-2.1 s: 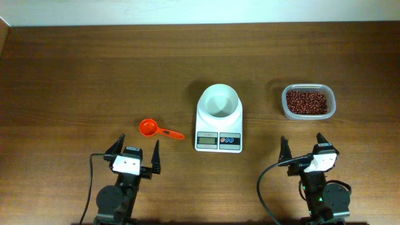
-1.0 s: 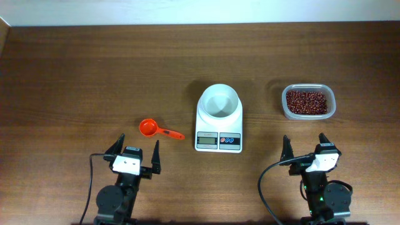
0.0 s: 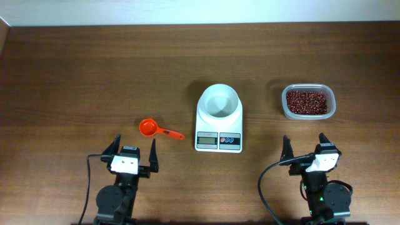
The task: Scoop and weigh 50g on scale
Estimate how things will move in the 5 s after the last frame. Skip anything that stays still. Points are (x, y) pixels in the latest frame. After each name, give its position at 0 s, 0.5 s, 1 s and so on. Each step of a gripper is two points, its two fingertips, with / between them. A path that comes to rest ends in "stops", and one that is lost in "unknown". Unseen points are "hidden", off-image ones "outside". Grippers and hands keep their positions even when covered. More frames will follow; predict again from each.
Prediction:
orange measuring scoop: (159, 129) (159, 129) (159, 129) (159, 129) (159, 129) (161, 134) (154, 137) (144, 138) (153, 144) (166, 151) (177, 154)
robot's left gripper: (120, 135)/(154, 139) (121, 135)/(155, 140) (113, 128)/(150, 135) (135, 114)/(166, 124) (138, 140)/(150, 128) (148, 133)/(148, 133) (141, 127)/(141, 127) (126, 141)/(126, 141) (128, 142)/(128, 142) (144, 157)/(144, 157) (170, 161)/(170, 161)
robot's right gripper: (286, 136)/(320, 134) (286, 136)/(320, 134) (286, 136)/(320, 134) (286, 136)/(320, 134) (287, 136)/(320, 134) (287, 136)/(320, 134) (287, 136)/(320, 134) (283, 137)/(315, 134) (259, 152)/(264, 144) (185, 154)/(194, 154) (186, 155)/(190, 156)

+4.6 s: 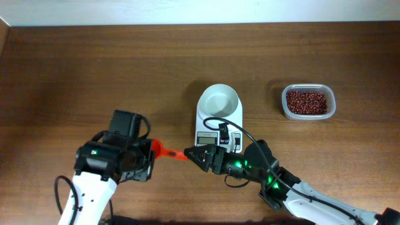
orange measuring scoop: (169, 152) (179, 154) (189, 156) (188, 156) (217, 163) (254, 149) (291, 134) stops
robot's left gripper: (152, 159)/(152, 159) (170, 161)/(170, 161) (172, 162)/(172, 162) (171, 163)/(171, 163) (155, 180)/(166, 148) (193, 143)/(193, 143) (223, 140)/(223, 140) stops
robot's right gripper: (186, 152)/(194, 153) (186, 156)/(191, 157) (187, 156)/(190, 157) (189, 157)/(190, 157) (214, 163)/(215, 163) (272, 144)/(272, 144) (292, 137)/(293, 137) stops

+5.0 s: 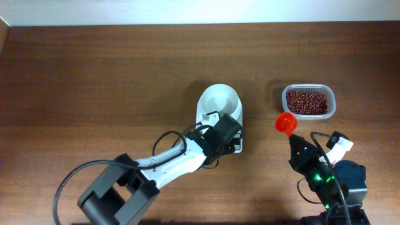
orange measuring scoop: (291, 134) (290, 127) (290, 125) (289, 125) (287, 124) (284, 122) (282, 121) (281, 121) (281, 121) (281, 121) (272, 124)
robot's left gripper: (223, 142)/(223, 142) (220, 134)/(220, 134) (223, 138)/(223, 138) (224, 139)/(224, 139) (223, 137)/(223, 137) (226, 131)/(226, 131) (224, 142)/(224, 142) (224, 138)/(224, 138) (224, 139)/(224, 139) (221, 138)/(221, 138) (159, 111)/(185, 112)
robot's right gripper: (293, 137)/(293, 137) (292, 127)/(292, 127) (290, 126)/(290, 126) (290, 126)/(290, 127) (290, 127)/(290, 127) (287, 125)/(287, 125) (283, 121)/(283, 121) (283, 121)/(283, 121) (283, 121)/(283, 121) (282, 121)/(282, 121) (279, 122)/(279, 122)

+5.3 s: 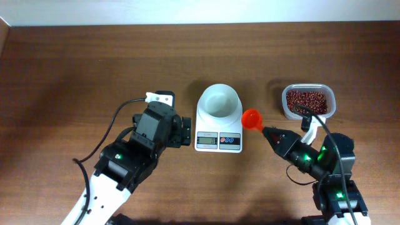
orange measuring scoop: (261, 128) (250, 139) (243, 146) (244, 146) (245, 146) (256, 137) (282, 116) (299, 111) (300, 115) (298, 118) (297, 121)
robot's left gripper: (153, 118)/(186, 121) (153, 118)/(186, 121) (153, 118)/(186, 121) (153, 118)/(187, 121) (162, 112)/(193, 130) (166, 112)/(193, 136) (160, 121)/(178, 154) (170, 124)/(183, 157) (169, 121)/(182, 153) (164, 113)/(179, 146) (160, 113)/(175, 145)
robot's right gripper: (265, 130)/(265, 130) (251, 145)/(251, 145) (250, 147)/(250, 147) (252, 145)/(252, 145) (252, 145)/(252, 145) (251, 149)/(251, 149) (282, 123)/(282, 123) (303, 120)/(303, 120) (304, 118)/(304, 118) (303, 120)/(303, 120) (301, 123)/(302, 123)

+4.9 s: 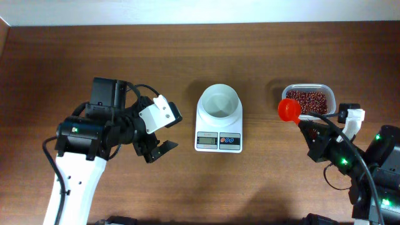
orange measuring scoop: (298, 121) (297, 122) (296, 123) (308, 118) (325, 110) (317, 107) (321, 107) (320, 107) (317, 106) (315, 102) (292, 100)
robot's right gripper: (302, 123)/(302, 123) (301, 123)/(301, 123) (299, 124)/(300, 124) (311, 118)/(311, 118) (331, 112)/(331, 112) (310, 110)/(310, 110) (322, 106)/(322, 106) (319, 110)/(319, 110) (320, 107)/(320, 107) (318, 103)/(318, 103) (296, 102)/(296, 102)

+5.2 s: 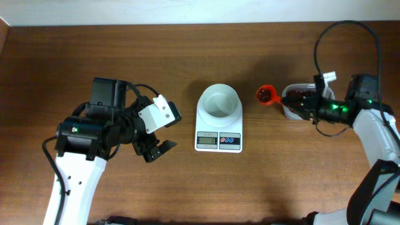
orange measuring scoop: (278, 99) (244, 96) (242, 93) (240, 95) (238, 97) (238, 93) (238, 88) (266, 121) hidden hidden (321, 104)
robot's right gripper: (282, 100)/(282, 100) (248, 97)/(248, 97) (245, 93)/(245, 93) (239, 98)/(239, 98) (239, 97)/(239, 97) (234, 98)/(234, 98) (238, 93)/(238, 93) (269, 152)/(269, 151) (292, 89)/(292, 89) (312, 95)/(312, 95) (321, 101)/(322, 101)

